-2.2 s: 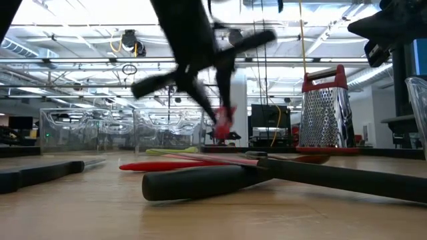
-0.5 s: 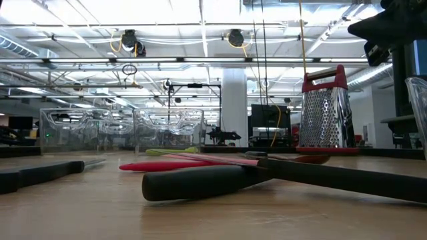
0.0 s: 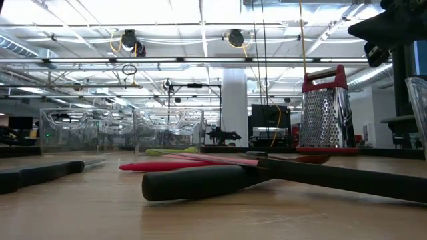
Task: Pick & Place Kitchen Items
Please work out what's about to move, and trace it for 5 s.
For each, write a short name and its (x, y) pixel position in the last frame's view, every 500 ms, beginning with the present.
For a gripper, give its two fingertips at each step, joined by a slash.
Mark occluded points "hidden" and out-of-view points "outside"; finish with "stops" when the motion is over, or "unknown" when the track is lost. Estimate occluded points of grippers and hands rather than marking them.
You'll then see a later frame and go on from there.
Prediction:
small red utensil: hidden (229, 47) (207, 74) (185, 100) (178, 128) (179, 145) stops
robot's left gripper: outside (227, 52)/(230, 50) (181, 95)/(184, 94) (173, 104)/(176, 104) (174, 134)/(176, 134) (174, 148)/(176, 148) (174, 148)/(185, 147) (178, 128)/(191, 125) (199, 81)/(211, 74) (226, 47)/(239, 34) (223, 31)/(235, 18)
robot's right gripper: (348, 41)/(348, 41) (349, 46)/(349, 46) (349, 49)/(349, 49) (349, 49)/(349, 49) (349, 51)/(349, 51) (349, 50)/(349, 50) (349, 50)/(349, 50) (349, 50)/(349, 50) (349, 50)/(349, 50) (348, 43)/(348, 43) (342, 25)/(342, 25)

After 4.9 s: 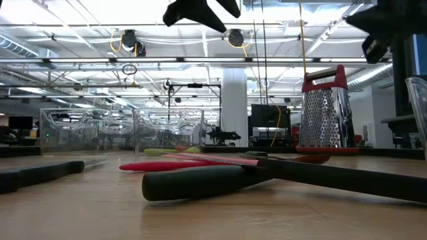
robot's left gripper: (225, 30)/(238, 16) (200, 50)/(209, 42) (199, 49)/(205, 41) (171, 53)/(176, 41) (133, 58)/(137, 45) (130, 57)/(134, 45) (131, 58)/(135, 45) (130, 58)/(134, 45) (130, 58)/(134, 45) (131, 56)/(135, 43) (134, 52)/(137, 37)
robot's right gripper: (345, 31)/(345, 31) (318, 48)/(318, 48) (313, 84)/(313, 84) (306, 107)/(302, 106) (304, 135)/(288, 130) (295, 149)/(280, 143) (288, 161)/(273, 156) (294, 176)/(278, 171) (299, 179)/(282, 174) (307, 186)/(304, 185) (313, 184)/(310, 183)

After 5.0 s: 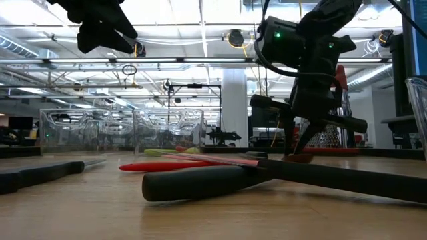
brown wooden spoon: (298, 158) (310, 128) (282, 47) hidden hidden hidden hidden hidden hidden (191, 36) (169, 63)
robot's left gripper: (134, 52)/(137, 37) (147, 29)/(149, 9) (162, 10)/outside (193, 4)/outside outside outside outside outside outside (198, 51)/(198, 50) (172, 79)/(173, 78)
robot's right gripper: (313, 184)/(310, 183) (319, 153)/(317, 152) (278, 64)/(276, 64) outside outside outside outside outside outside/(211, 10) (234, 4)/(231, 28) outside

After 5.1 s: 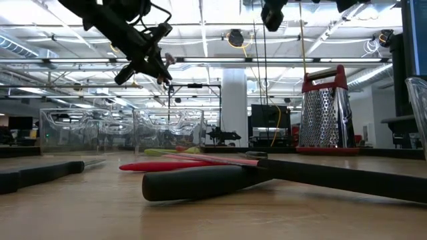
brown wooden spoon: (165, 68) (174, 85) (179, 98) (178, 106) (175, 114) (176, 129) (177, 145) stops
robot's left gripper: (171, 80)/(172, 80) (175, 97)/(175, 96) (177, 113)/(178, 113) (169, 118)/(169, 118) (168, 128)/(169, 128) (168, 138)/(170, 137) (164, 133)/(172, 130) (167, 74)/(175, 67) (160, 27)/(167, 13) (144, 30)/(155, 15) (117, 48)/(136, 36)
robot's right gripper: outside outside outside outside outside outside outside outside outside/(288, 3) outside/(308, 10) outside/(329, 12)

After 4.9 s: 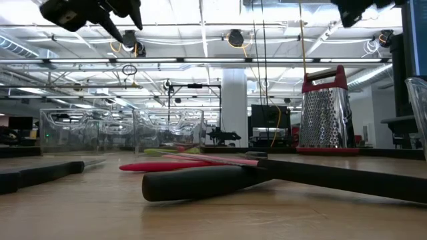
black-handled knife: (47, 173) (47, 173) (47, 173) (47, 173) (47, 173) (47, 173) (43, 167) (37, 159) (32, 151) (102, 81) (93, 1)
robot's left gripper: (122, 43)/(140, 31) (91, 72)/(117, 63) (85, 79)/(113, 71) (62, 119)/(93, 115) (30, 148)/(81, 145) (25, 190)/(81, 182) (24, 196)/(50, 193) (30, 194)/(38, 193) (39, 155)/(46, 153) (117, 86)/(121, 82) outside
robot's right gripper: outside/(329, 8) (346, 19)/(334, 32) (336, 45)/(327, 57) (335, 39)/(326, 51) stops

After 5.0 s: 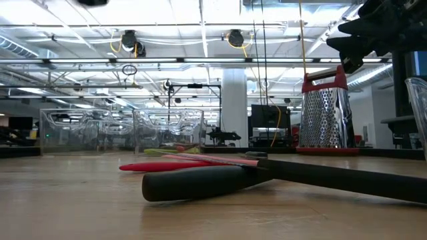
black-handled knife: (93, 1) hidden hidden hidden (99, 48) (102, 62) (104, 72) (104, 75) (102, 81) (97, 100) (92, 117)
robot's left gripper: outside outside outside outside (138, 13)/(142, 6) (108, 85)/(113, 82) (108, 73)/(112, 73) (110, 72)/(113, 72) (107, 80)/(109, 80) (98, 101)/(101, 101) (94, 124)/(97, 124)

